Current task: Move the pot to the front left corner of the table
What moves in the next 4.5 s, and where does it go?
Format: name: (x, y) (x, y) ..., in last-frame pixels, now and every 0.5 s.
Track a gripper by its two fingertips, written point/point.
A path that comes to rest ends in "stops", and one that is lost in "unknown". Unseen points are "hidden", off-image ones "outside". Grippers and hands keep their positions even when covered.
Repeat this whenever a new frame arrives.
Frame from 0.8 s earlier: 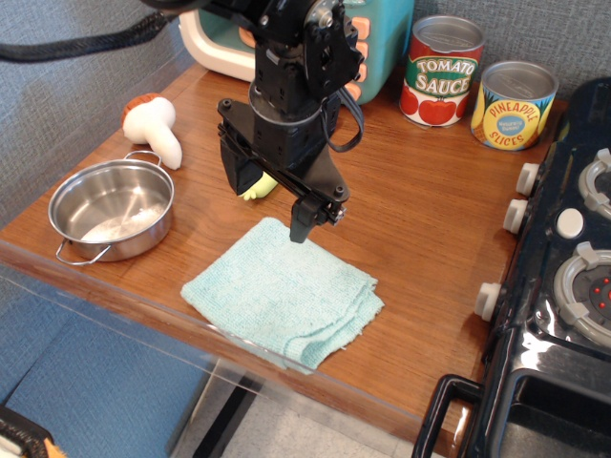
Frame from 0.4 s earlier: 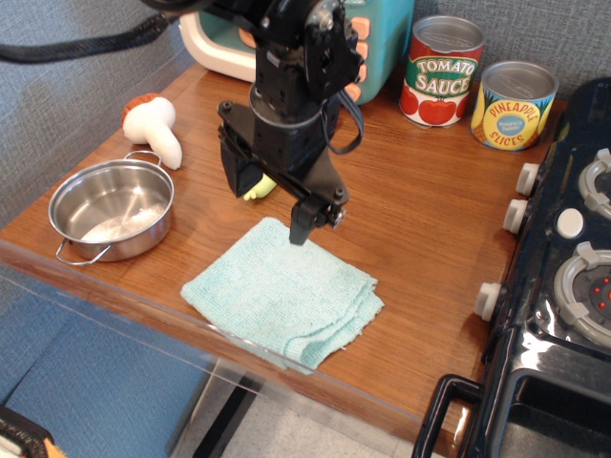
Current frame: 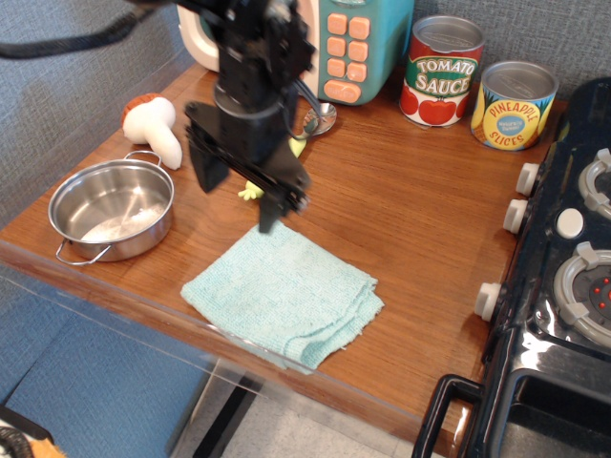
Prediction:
silver metal pot: (112, 209) (112, 209) (112, 209) (107, 206) (129, 184) (205, 173) (313, 175) (394, 176) (378, 177) (379, 177)
black robot gripper: (207, 190)/(264, 230) (160, 199)/(217, 228) (134, 215)/(185, 234) (147, 227)/(169, 238) (179, 211)/(193, 219) (255, 205)/(267, 212) (357, 209)/(367, 216) (432, 211)/(442, 218) (407, 193)/(435, 210) (390, 156)/(460, 186)

